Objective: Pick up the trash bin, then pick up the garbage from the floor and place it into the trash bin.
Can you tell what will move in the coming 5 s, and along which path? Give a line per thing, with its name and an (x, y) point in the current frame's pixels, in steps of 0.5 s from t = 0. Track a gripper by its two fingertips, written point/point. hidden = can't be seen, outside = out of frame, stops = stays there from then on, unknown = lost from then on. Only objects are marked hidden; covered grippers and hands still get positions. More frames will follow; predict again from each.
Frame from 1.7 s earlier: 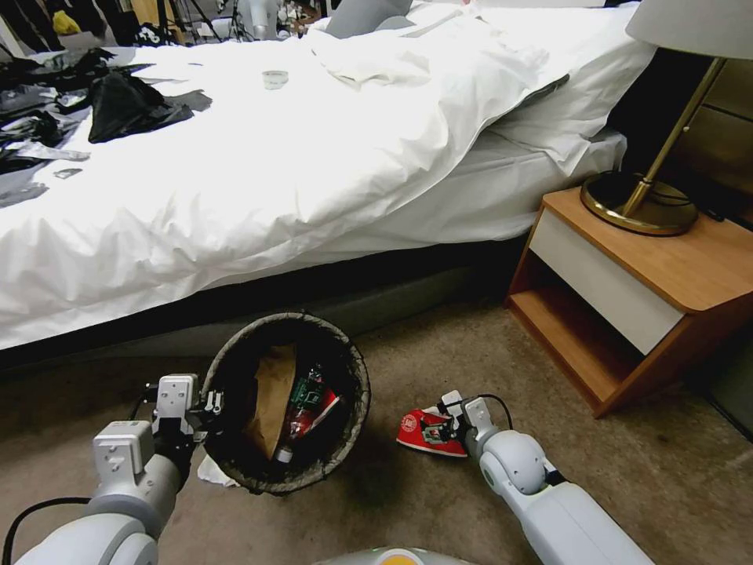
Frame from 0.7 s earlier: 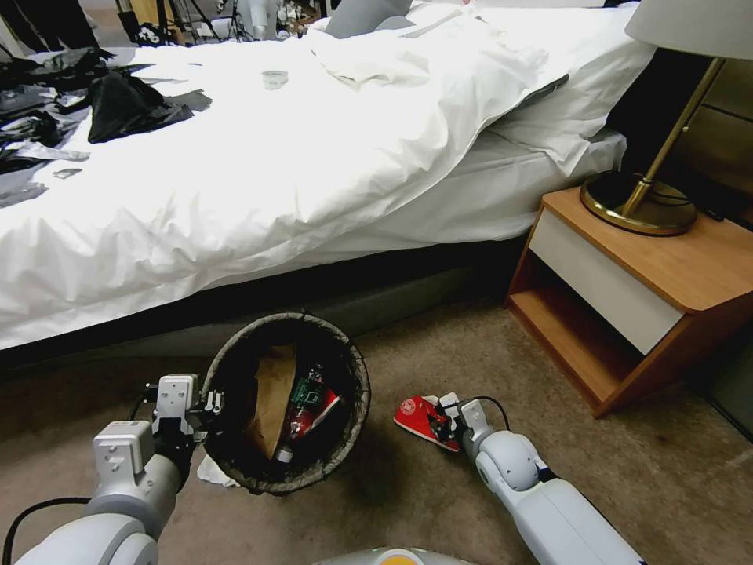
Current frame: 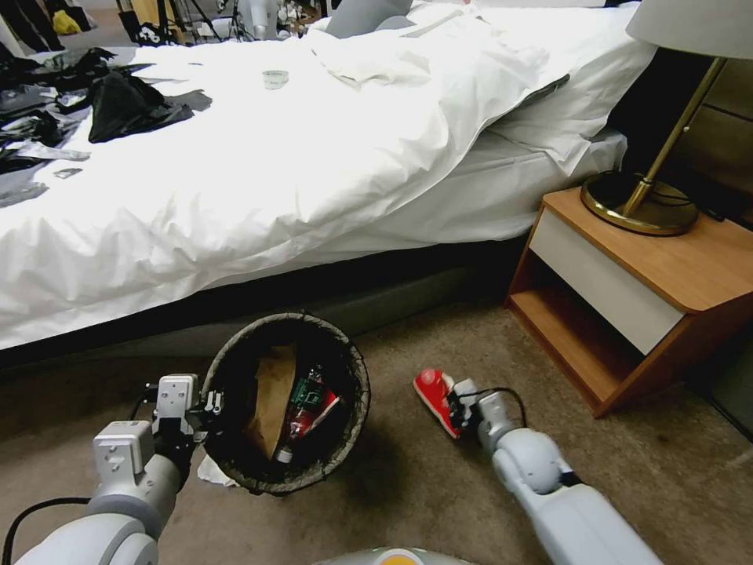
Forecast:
red paper bag with white lettering: (439, 401) (420, 346) (384, 322) (329, 351) (305, 384) (298, 413) (302, 418) (305, 423) stops
robot's right gripper: (449, 393)/(449, 393) (469, 328)/(469, 328) (403, 316)/(402, 316) (345, 359)/(345, 359) (309, 368)/(309, 368) (320, 362)/(300, 382) (355, 342)/(305, 387) (437, 295)/(379, 324) (558, 295)/(488, 306) (569, 312)/(496, 320) (573, 329)/(501, 333)

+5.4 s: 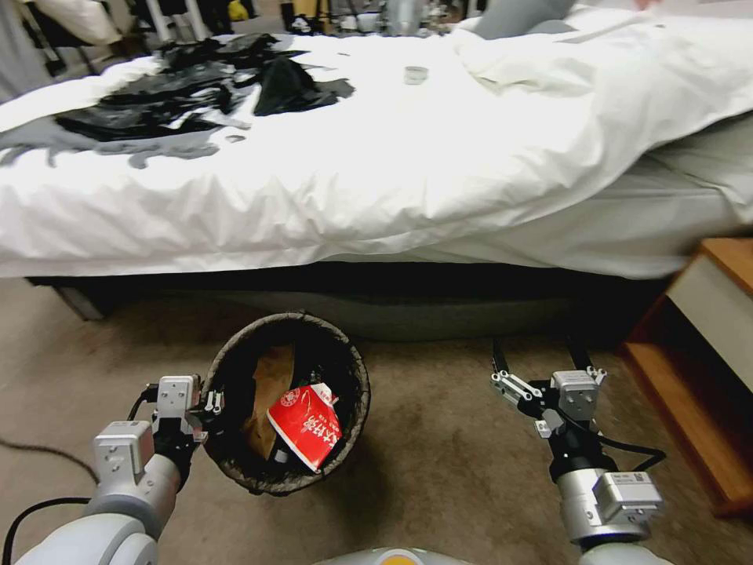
crumpled white tissue: hidden (369, 407) (413, 403) (427, 405) stops
robot's right gripper: (566, 338)/(497, 340) (570, 341)/(501, 342) (565, 345)/(497, 345) (535, 343)/(477, 342) (472, 366)/(427, 367) (463, 373)/(422, 374) (463, 385)/(424, 386) (459, 388)/(421, 390) (457, 398)/(420, 402) (448, 405)/(424, 407) (439, 408)/(434, 408)

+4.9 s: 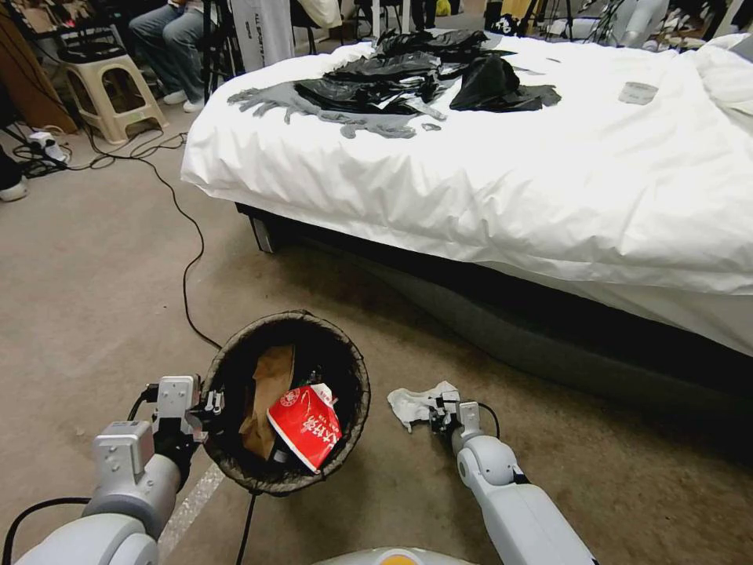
crumpled white tissue: (425, 405) (427, 400) (428, 368) (422, 301) (329, 285) (259, 343) (254, 378) (265, 392) (270, 389) (271, 385) (275, 391)
robot's right gripper: (441, 407)/(432, 408) (438, 404)/(438, 404) (445, 364)/(445, 364) (435, 286)/(435, 286) (342, 274)/(342, 274) (276, 330)/(276, 330) (273, 364)/(273, 364) (293, 366)/(274, 380) (310, 353)/(265, 384) (312, 366)/(257, 388) (324, 377)/(268, 388)

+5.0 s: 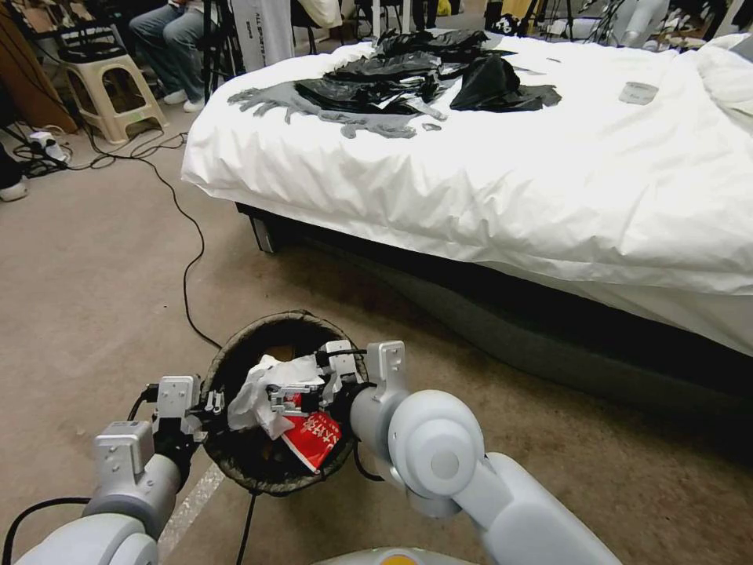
robot's right gripper: (324, 377)/(268, 388) (333, 373)/(277, 379) (334, 369)/(278, 374) (395, 277)/(339, 292) (518, 292)/(457, 301) (546, 317)/(482, 323) (550, 323)/(485, 326) (554, 326)/(489, 328) (560, 334)/(494, 335) stops

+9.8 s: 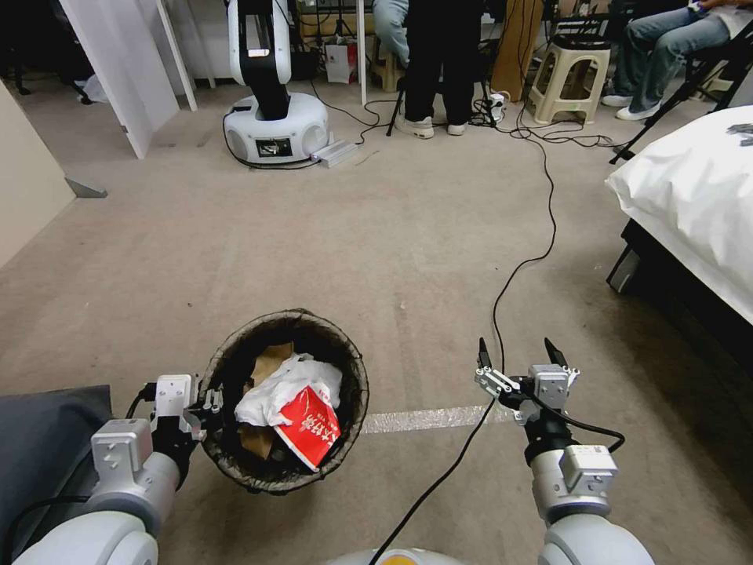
round trash bin with black liner: (284, 401) (281, 401) (275, 390) (271, 397) (281, 403) (281, 404) (276, 412) (267, 438) (273, 447) stops
red paper bag with white lettering: (304, 424) (302, 421) (297, 411) (295, 417) (305, 422) (309, 416) (306, 415) (296, 429) (300, 437) stops
crumpled white tissue: (286, 388) (284, 390) (279, 379) (276, 385) (287, 393) (289, 395) (285, 403) (272, 428) (276, 437) stops
robot's left gripper: (218, 373)/(219, 373) (215, 372)/(216, 372) (215, 371)/(216, 371) (217, 371)/(218, 371) (213, 376)/(214, 376) (201, 365)/(202, 365) (202, 376)/(203, 376) (218, 381)/(219, 381) (215, 393)/(216, 392) (200, 436)/(202, 435) (205, 454)/(216, 447)
robot's right gripper: (554, 341)/(489, 339) (553, 341)/(489, 340) (548, 341)/(484, 341) (541, 341)/(479, 341) (538, 340)/(476, 340) (538, 338)/(476, 339) (537, 338)/(476, 339) (538, 340)/(476, 341) (531, 341)/(471, 342) (523, 343)/(463, 344) (521, 346)/(462, 347)

